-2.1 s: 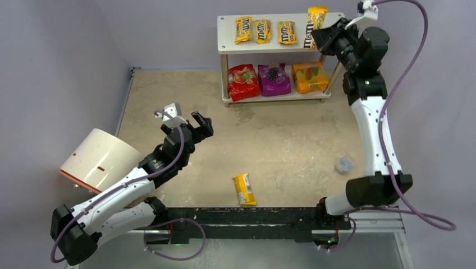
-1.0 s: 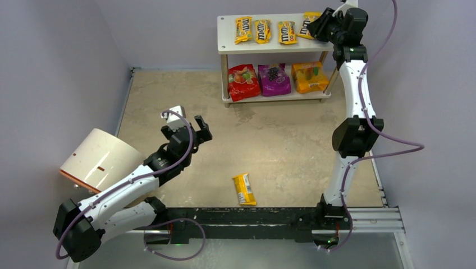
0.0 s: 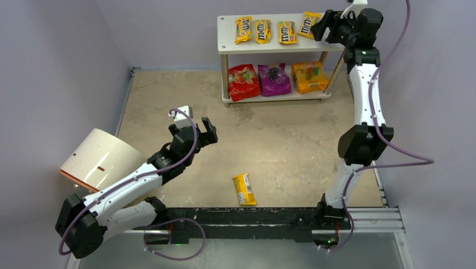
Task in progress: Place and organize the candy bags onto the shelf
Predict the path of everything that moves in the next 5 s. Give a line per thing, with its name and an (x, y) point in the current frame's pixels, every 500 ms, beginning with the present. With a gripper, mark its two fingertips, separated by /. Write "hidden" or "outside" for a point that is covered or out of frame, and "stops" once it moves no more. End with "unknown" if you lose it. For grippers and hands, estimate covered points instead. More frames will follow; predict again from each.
robot's right gripper: (312, 27)/(330, 27) (308, 35)/(323, 31) (312, 35)/(325, 32) (317, 34)/(332, 32) (312, 28)/(331, 25) (297, 28)/(319, 26) (302, 28)/(319, 27) (305, 33)/(319, 31) (302, 34)/(316, 33) (305, 32)/(319, 34) (305, 32)/(321, 34)

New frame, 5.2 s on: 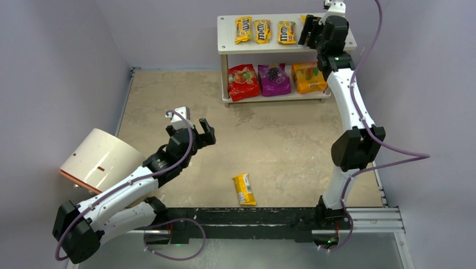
yellow M&M's bag: (244, 189) (244, 189) (244, 189) (244, 186) (244, 173) (244, 159) (242, 151) (237, 147) (234, 150) (234, 164) (234, 178)
robot's left gripper: (190, 132)/(212, 128) (191, 134)/(213, 130) (202, 145)/(222, 143) (225, 178)/(238, 178) (239, 183)/(241, 183) (241, 169)/(242, 169) (226, 142)/(226, 142) (224, 137)/(225, 136) (224, 137)/(225, 137) (210, 134)/(228, 129) (220, 157)/(232, 166)
robot's right gripper: (304, 32)/(323, 34) (305, 52)/(330, 53) (262, 123)/(280, 121) (280, 131)/(299, 136) (286, 132)/(306, 138) (268, 141)/(285, 134) (247, 161)/(256, 141) (235, 164)/(244, 146) (235, 149)/(237, 146) (240, 144)/(240, 144) (243, 174)/(243, 174)

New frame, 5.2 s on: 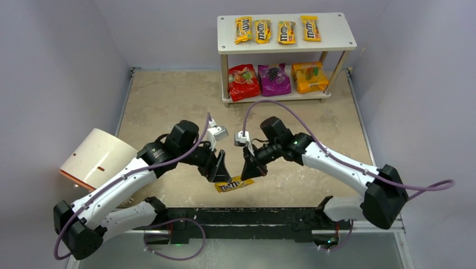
yellow M&M's bag: (234, 184) (234, 183) (234, 182) (235, 177) (231, 141) (224, 124) (227, 122) (233, 119) (277, 77) (336, 29) (335, 31)
robot's left gripper: (224, 170)/(231, 179) (227, 176)/(230, 179) (231, 179)/(233, 183) (233, 177)/(234, 177) (228, 139)/(229, 139) (223, 124)/(224, 123) (224, 124)/(225, 123) (216, 128)/(224, 112) (183, 124)/(198, 109) (171, 129)/(191, 114) (153, 132)/(172, 115)
robot's right gripper: (241, 178)/(241, 178) (240, 178)/(240, 178) (240, 176)/(240, 176) (239, 165)/(242, 151) (252, 138)/(270, 121) (229, 150)/(240, 130) (223, 139)/(231, 126) (231, 130)/(231, 129) (291, 66)/(291, 66) (335, 34)/(336, 33) (336, 34)/(337, 34)

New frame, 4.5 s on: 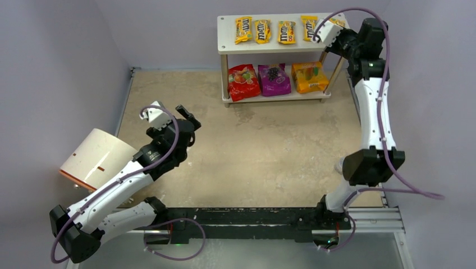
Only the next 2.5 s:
robot's left gripper: (171, 129)/(191, 114) (153, 132)/(172, 115) (151, 134)/(169, 115) (151, 135)/(169, 116) (163, 135)/(183, 120) (183, 138)/(205, 132)
robot's right gripper: (336, 34)/(336, 34) (336, 34)/(337, 34) (333, 38)/(336, 33) (335, 55)/(345, 30) (330, 68)/(360, 61) (320, 125)/(338, 136)

